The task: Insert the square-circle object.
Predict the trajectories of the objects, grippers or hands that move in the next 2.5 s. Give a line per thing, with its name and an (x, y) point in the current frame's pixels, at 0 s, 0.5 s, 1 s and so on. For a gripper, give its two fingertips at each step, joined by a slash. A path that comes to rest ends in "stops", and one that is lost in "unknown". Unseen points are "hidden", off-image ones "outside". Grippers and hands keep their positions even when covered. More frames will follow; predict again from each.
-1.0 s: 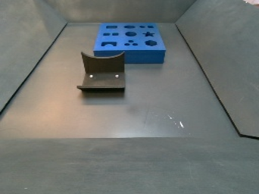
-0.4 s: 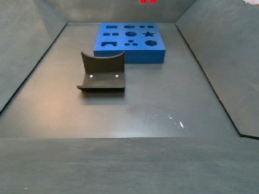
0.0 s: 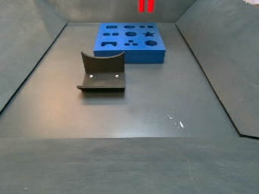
red square-circle peg: (147, 1) (146, 6) (148, 12) (146, 16) (144, 20) (142, 24)
robot gripper: outside (138, 4)/(156, 4) (140, 11)/(156, 11) (138, 15)/(154, 14) (136, 18)/(152, 18) (134, 22)/(151, 21)

